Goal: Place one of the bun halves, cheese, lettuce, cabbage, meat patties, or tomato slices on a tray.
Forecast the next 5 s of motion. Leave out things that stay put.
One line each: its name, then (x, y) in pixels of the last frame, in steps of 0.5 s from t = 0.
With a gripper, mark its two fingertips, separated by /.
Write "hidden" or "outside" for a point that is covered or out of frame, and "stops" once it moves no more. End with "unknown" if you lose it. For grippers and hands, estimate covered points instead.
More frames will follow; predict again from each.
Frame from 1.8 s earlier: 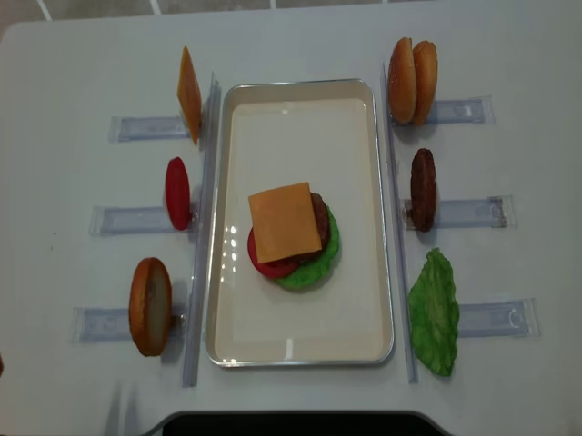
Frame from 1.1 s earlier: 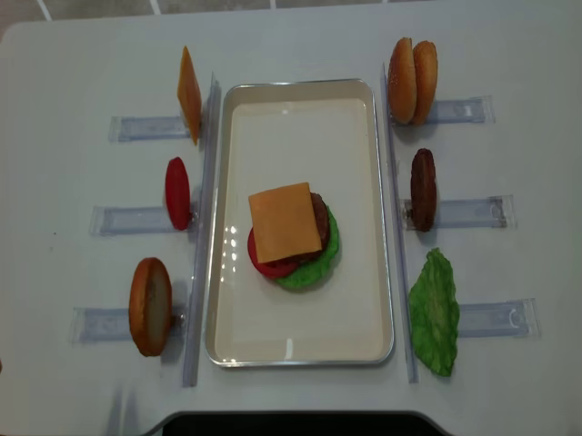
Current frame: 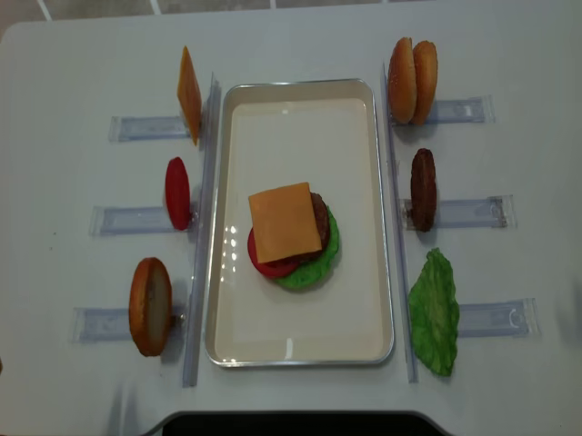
sesame top bun: (402, 81) (402, 81) (402, 81) (402, 81) (402, 81) (402, 81) (402, 81) (402, 81) (390, 55) (376, 35) (361, 125)
black gripper: outside outside (515, 16)/(575, 17) (460, 32)/(518, 29) (368, 58)/(424, 48) (374, 71)/(423, 60) (380, 84)/(422, 73) (393, 85)/(414, 75) (381, 51)/(405, 43) (367, 26)/(391, 19) (352, 120)/(375, 113)

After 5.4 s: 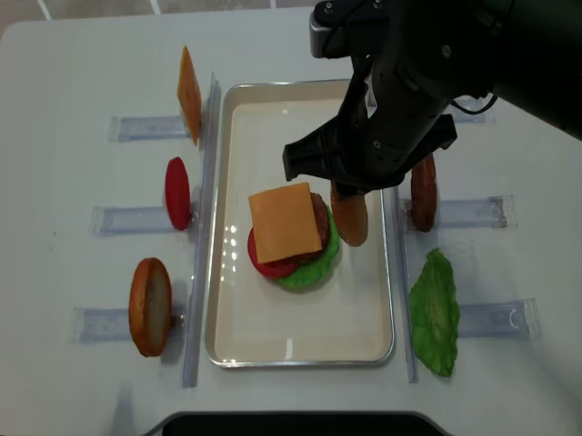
sesame top bun: (349, 201) (288, 184) (276, 183) (279, 199) (278, 208) (275, 213) (274, 220) (274, 224) stops
black gripper: (340, 200)/(364, 193) (282, 180)/(308, 176) (274, 183)/(300, 181) (277, 198)/(302, 196) (276, 205)/(301, 203) (275, 211)/(299, 208) (275, 219)/(301, 217) (276, 225)/(307, 223) (292, 177)/(327, 178) (365, 112)/(410, 107) outside

